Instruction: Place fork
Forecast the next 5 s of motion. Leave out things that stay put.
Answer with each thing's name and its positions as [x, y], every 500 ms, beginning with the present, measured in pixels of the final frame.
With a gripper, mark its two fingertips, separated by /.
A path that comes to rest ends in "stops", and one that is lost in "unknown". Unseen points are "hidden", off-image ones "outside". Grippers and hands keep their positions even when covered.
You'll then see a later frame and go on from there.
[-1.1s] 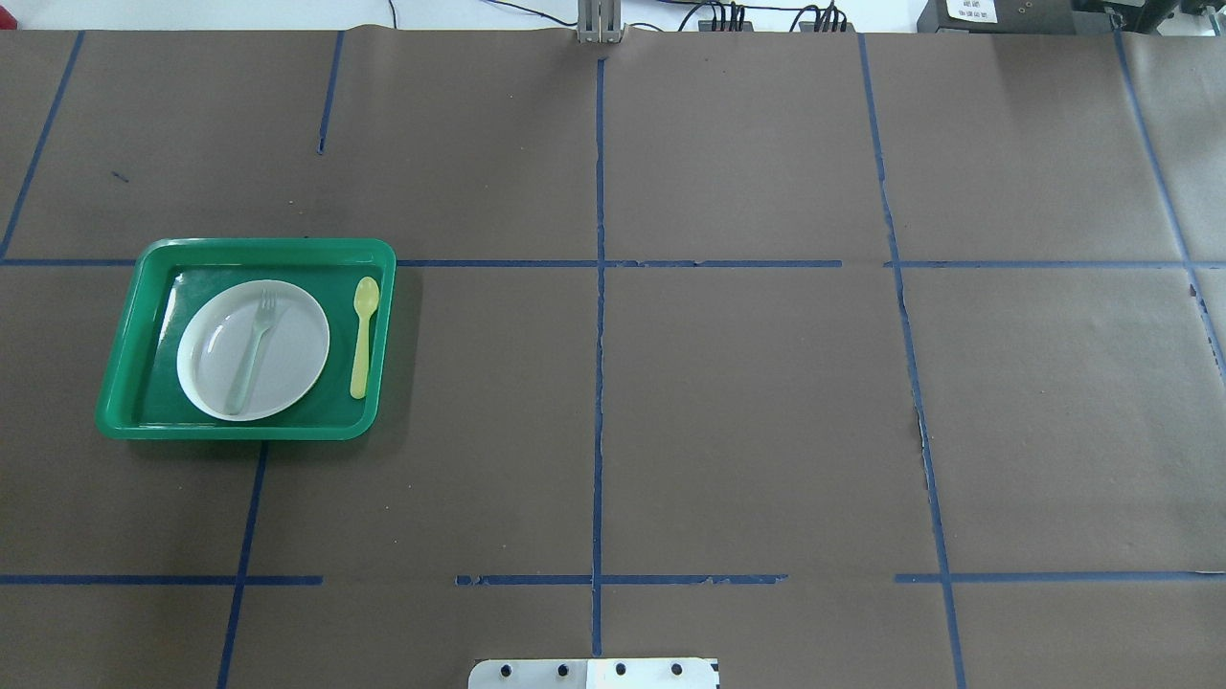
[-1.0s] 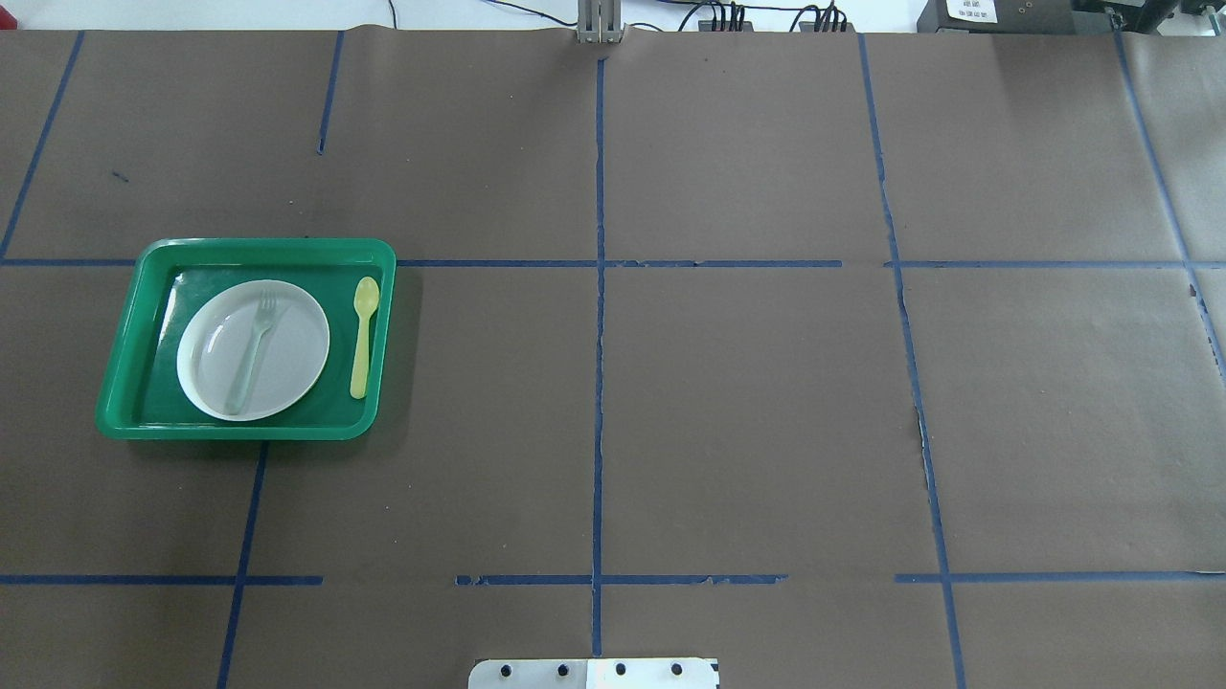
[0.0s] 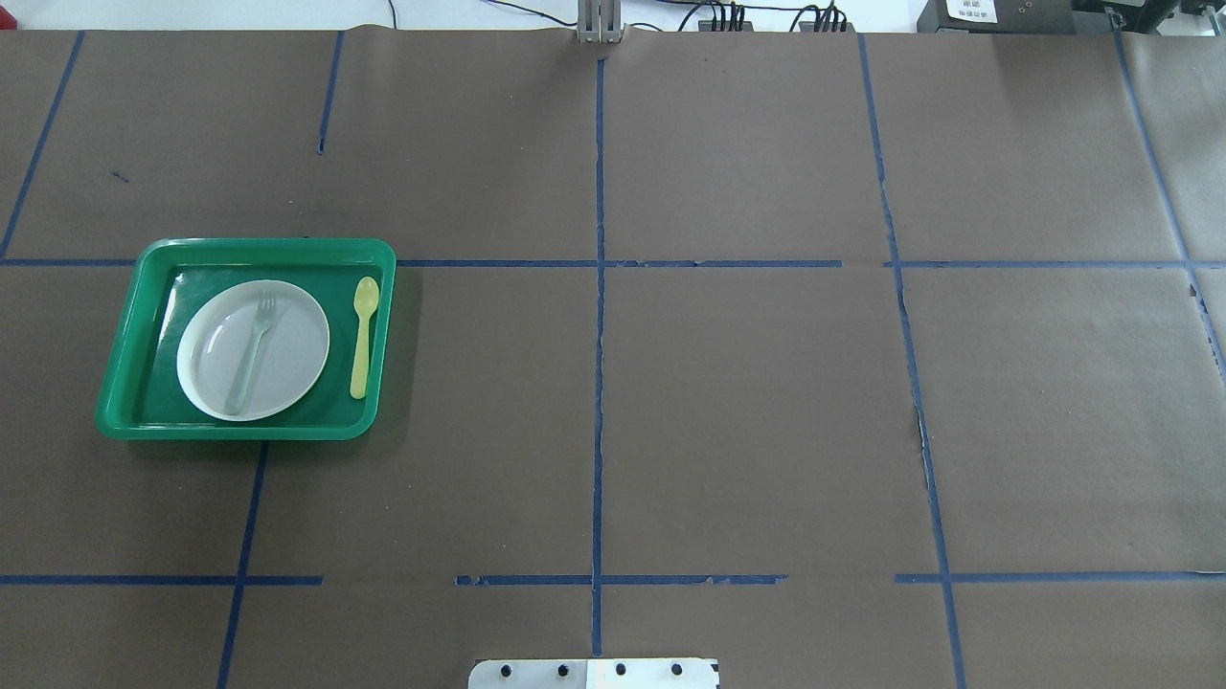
pale green plastic fork: [253, 350] [253, 350] [253, 350] [253, 350] [253, 350] [253, 350] [252, 352] [252, 359] [243, 344] [207, 291] [166, 314]
robot's left gripper: outside outside/[40, 279] [129, 303]/[198, 316] [202, 340]/[261, 348] [220, 359]/[268, 367] [223, 362]/[268, 369] [221, 366]/[266, 371] [242, 387]/[263, 389] [246, 383]/[261, 384] [198, 324]/[214, 323] [153, 338]/[170, 337]

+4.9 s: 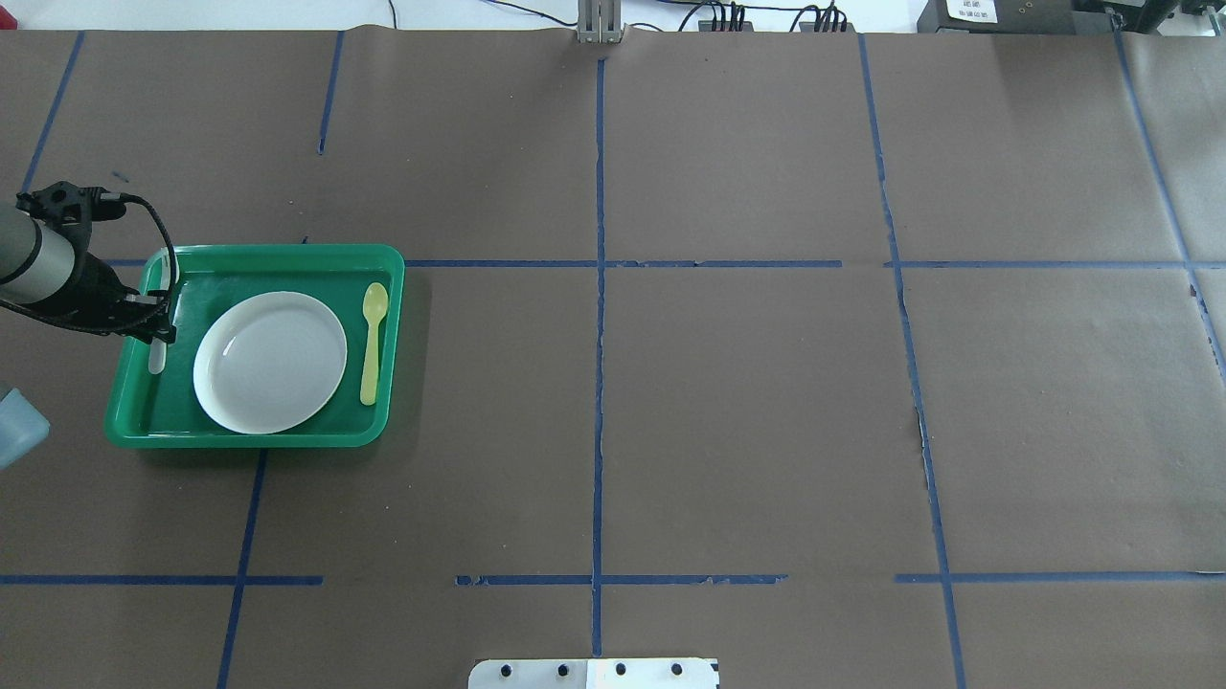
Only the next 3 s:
robot's left gripper: [155, 336]/[171, 335] [154, 335]/[175, 334] [112, 322]/[183, 324] outside/[10, 278] outside outside outside

